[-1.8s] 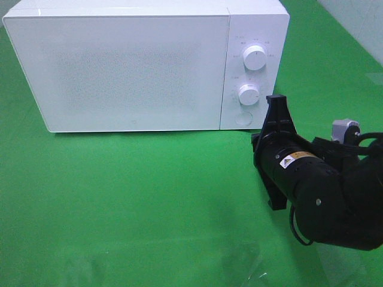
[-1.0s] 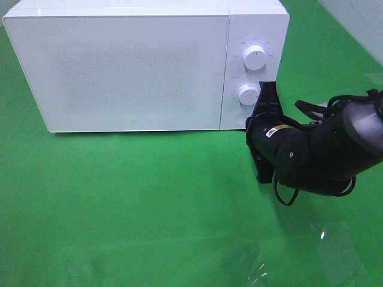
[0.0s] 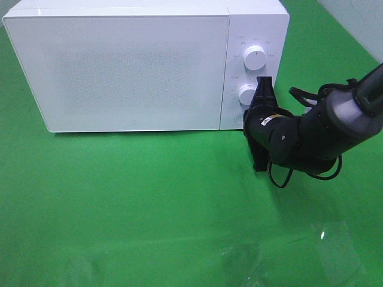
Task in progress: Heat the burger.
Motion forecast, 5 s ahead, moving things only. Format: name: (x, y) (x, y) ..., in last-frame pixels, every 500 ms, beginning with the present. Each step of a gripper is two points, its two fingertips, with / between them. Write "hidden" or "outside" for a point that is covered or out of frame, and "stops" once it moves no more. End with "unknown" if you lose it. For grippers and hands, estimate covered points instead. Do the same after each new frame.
white microwave door: (124, 74) (124, 74) (124, 74) (124, 74) (112, 100) (77, 124) (74, 126) (71, 127) stops
right gripper: (246, 115)/(247, 120) (246, 115)/(248, 120) (243, 116)/(244, 120) (241, 115)/(242, 120) (241, 114)/(242, 118) (241, 114)/(242, 118) (235, 114)/(236, 118) (229, 114)/(230, 118) (223, 114)/(224, 118) (230, 106)/(228, 121) (237, 99)/(232, 124)

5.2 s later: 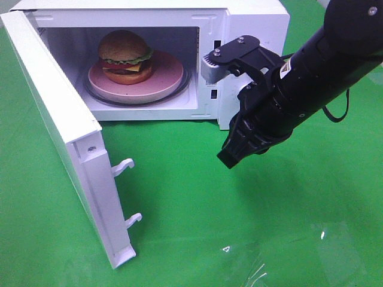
pink plate: (136, 76) (136, 76) (136, 76) (136, 76) (136, 76) (136, 76) (136, 76) (136, 76) (138, 76) (144, 76) (147, 82)
burger: (126, 58) (126, 58) (126, 58) (126, 58) (126, 58) (126, 58) (126, 58) (126, 58) (127, 58) (135, 57) (140, 62)
right gripper: (239, 96)/(233, 126) (227, 87)/(223, 120) (215, 78)/(212, 114) (197, 74)/(196, 109) (175, 72)/(175, 106) (165, 78)/(165, 112) (151, 82)/(150, 114) (146, 88)/(144, 117) (150, 93)/(148, 113) (152, 97)/(150, 104) (155, 103)/(154, 110)

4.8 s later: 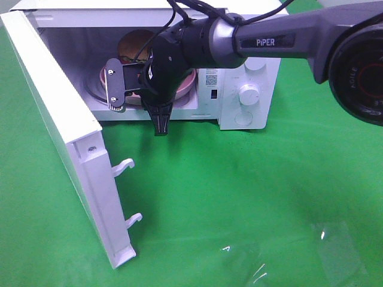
pink plate: (148, 78) (145, 89) (147, 99) (158, 105) (178, 112) (201, 118) (238, 120) (299, 126) (359, 131) hidden hidden
burger: (144, 57) (136, 68) (133, 77) (142, 82) (160, 87) (183, 88) (226, 87) (291, 92) (357, 97) hidden hidden
right gripper: (153, 99)/(151, 105) (160, 110)/(159, 116) (170, 116)/(168, 123) (188, 120)/(186, 127) (213, 125)/(212, 132) (244, 132)/(242, 140) (263, 134)/(262, 142) outside outside outside outside

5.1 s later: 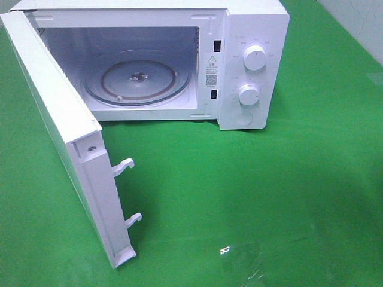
right gripper: outside outside (378, 207)/(377, 214) (378, 210)/(377, 217) (378, 211)/(369, 223) (373, 197)/(357, 217) (374, 185)/(361, 209) (382, 188)/(368, 214) outside outside outside

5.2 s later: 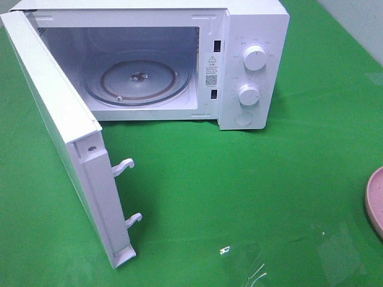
white microwave door: (69, 128) (69, 128) (69, 128) (69, 128) (69, 128) (69, 128) (69, 128) (69, 128) (69, 128) (69, 128) (80, 122)
left gripper: outside outside outside outside outside outside outside outside outside (22, 115)/(17, 154) (65, 127)/(67, 166)

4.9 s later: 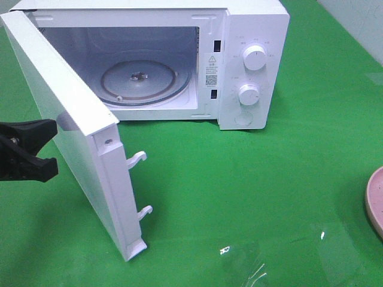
white microwave door: (75, 125) (101, 110) (112, 94) (122, 81) (123, 77) (123, 75) stops
left gripper: (56, 127)/(57, 167) (101, 126)/(108, 163) (133, 97)/(150, 128) (163, 71)/(187, 96) (183, 62)/(208, 85) (194, 61)/(221, 82) (194, 61)/(221, 79) (239, 104)/(249, 125) (248, 141)/(250, 168) (157, 109)/(162, 147) (43, 61)/(54, 110)

